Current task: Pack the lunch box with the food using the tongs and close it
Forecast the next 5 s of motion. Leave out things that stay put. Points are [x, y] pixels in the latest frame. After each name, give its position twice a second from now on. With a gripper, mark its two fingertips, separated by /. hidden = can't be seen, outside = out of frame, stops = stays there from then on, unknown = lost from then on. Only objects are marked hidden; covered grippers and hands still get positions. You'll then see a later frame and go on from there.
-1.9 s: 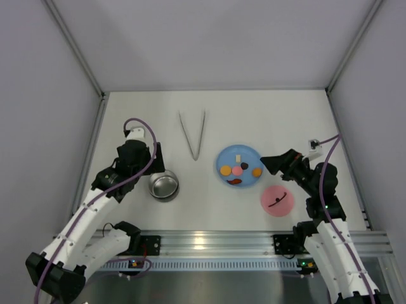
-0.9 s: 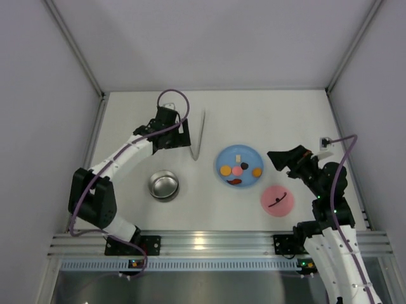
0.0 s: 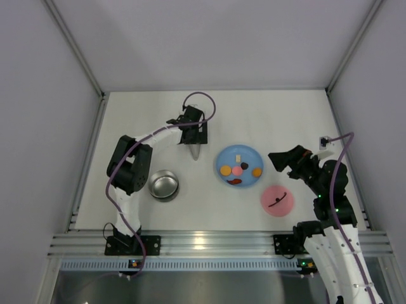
metal tongs: [193, 136] [193, 135] [193, 134] [193, 133] [193, 132] [192, 131] [189, 129] [189, 132] [198, 153] [214, 170] [222, 171]
robot's left gripper: [183, 142]/[203, 141] [185, 143]/[201, 143] [188, 142]/[198, 142] [185, 141]/[201, 141] [187, 138]/[202, 138] [189, 141]/[196, 141] [187, 136]/[197, 136] [185, 141]/[196, 141] [191, 155]/[203, 156] [208, 175]/[221, 179] [215, 175]/[228, 179]
robot's right gripper: [270, 154]/[285, 159] [270, 154]/[285, 159] [270, 154]/[284, 159] [270, 152]/[285, 157] [270, 150]/[285, 155] [270, 148]/[285, 153] [271, 145]/[287, 150] [271, 145]/[287, 150] [271, 145]/[286, 150] [269, 147]/[284, 153] [268, 151]/[283, 155]

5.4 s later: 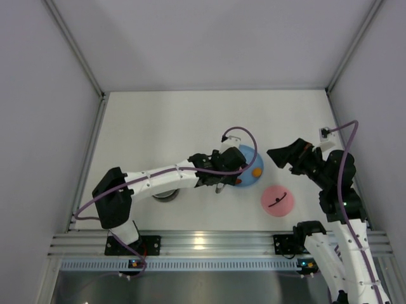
metal tongs: [229, 172] [230, 173] [230, 174] [229, 173] [223, 167] [186, 176] [164, 188] [153, 198] [158, 193] [176, 180] [220, 170]
beige rectangular food piece: hidden hidden hidden hidden [233, 145] [199, 153] [175, 167] [161, 180] hidden hidden hidden
robot's left gripper: [220, 173]/[233, 177] [222, 173]/[233, 176] [225, 175]/[232, 177] [225, 175]/[231, 176] [223, 168]/[229, 169] [183, 177]/[189, 178] [152, 196]/[159, 196] [149, 202]/[156, 202] [148, 203]/[157, 202] [169, 184]/[179, 184] [218, 172]/[229, 175]
robot's right gripper: [269, 151]/[283, 155] [268, 153]/[282, 158] [268, 153]/[282, 158] [268, 153]/[282, 158] [268, 154]/[282, 158] [267, 155]/[281, 160] [265, 156]/[279, 162] stops

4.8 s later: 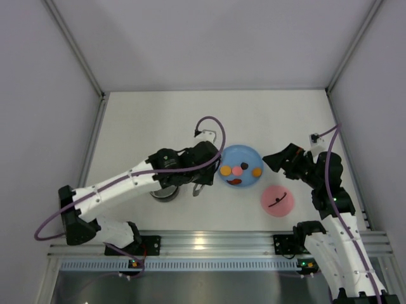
metal tongs: [209, 170] [237, 170] [239, 172] [236, 175] [236, 175] [226, 163] [182, 176] [161, 190] [152, 200] [169, 192] [203, 177]
black round food piece: [244, 166] hidden hidden hidden hidden hidden [180, 161] [171, 171] [164, 184] [171, 189] hidden
robot's left gripper: [202, 175]/[212, 177] [230, 172]/[241, 176] [232, 174]/[242, 178] [229, 177]/[238, 180] [231, 177]/[238, 179] [228, 164]/[235, 166] [179, 175]/[186, 176] [149, 198]/[156, 198] [145, 204]/[157, 203] [153, 192]/[165, 192] [195, 183]/[206, 185]

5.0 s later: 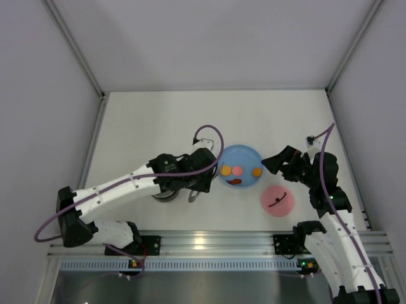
metal tongs: [206, 176] [218, 175] [217, 179] [217, 182] [218, 184] [218, 184] [220, 180] [214, 172] [190, 173] [157, 190] [154, 196]
round orange cracker: [225, 170] hidden hidden hidden hidden hidden hidden hidden [200, 155] [168, 170] [163, 180]
robot's left gripper: [198, 183]/[210, 186] [212, 179]/[223, 183] [209, 181]/[220, 185] [208, 184]/[220, 188] [209, 185]/[220, 189] [210, 186]/[221, 190] [213, 185]/[221, 188] [216, 172]/[224, 175] [186, 175]/[195, 177] [151, 194]/[159, 194] [148, 201]/[158, 200]

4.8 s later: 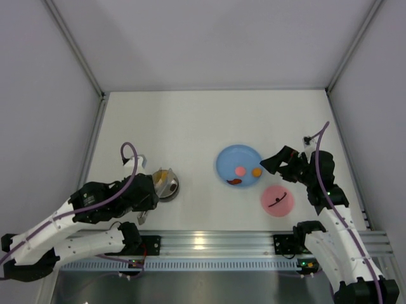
metal tongs: [154, 195] [156, 195] [168, 185] [210, 173] [228, 174] [232, 177] [232, 178] [231, 170] [210, 168] [172, 183] [153, 196]
round orange cracker: [162, 176] [165, 186] [166, 187] [166, 187] [166, 187] [166, 187] [166, 187] [166, 187] [166, 187] hidden [166, 187]
pink round food piece: [240, 171] [240, 171] [240, 171] [240, 171] [240, 171] [240, 171] [240, 171] hidden [216, 153] [183, 165] [164, 180]
robot's left gripper: [149, 200]/[158, 199] [146, 202]/[159, 201] [156, 189]/[170, 189] [203, 178]/[216, 182] [222, 178]/[234, 182] [224, 180]/[235, 185] [225, 181]/[233, 184] [226, 173]/[234, 176] [209, 169]/[218, 171] [161, 190]/[170, 191] [147, 201]/[157, 200]

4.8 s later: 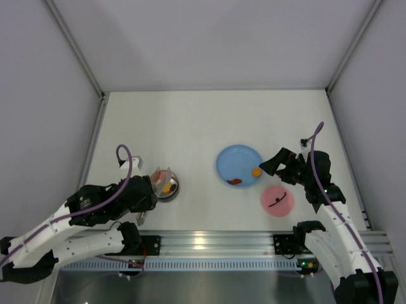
metal tongs: [153, 195] [156, 194] [166, 185] [203, 180] [238, 175] [241, 177] [240, 177] [239, 177] [238, 179] [235, 176] [230, 169]
pink round food piece: [162, 176] [168, 185] [169, 184] hidden hidden hidden hidden hidden hidden hidden [169, 184]
orange swirl cookie: [256, 172] [256, 172] [256, 172] [256, 172] [256, 172] [255, 172] [251, 170] [247, 169] [246, 169] [244, 168] [241, 167]
robot's left gripper: [147, 200]/[157, 199] [145, 202]/[159, 200] [158, 187]/[172, 188] [205, 178]/[217, 182] [230, 178]/[242, 182] [233, 181]/[245, 185] [232, 179]/[244, 183] [229, 179]/[240, 182] [231, 181]/[241, 185] [232, 182]/[239, 184] [224, 171]/[231, 173]

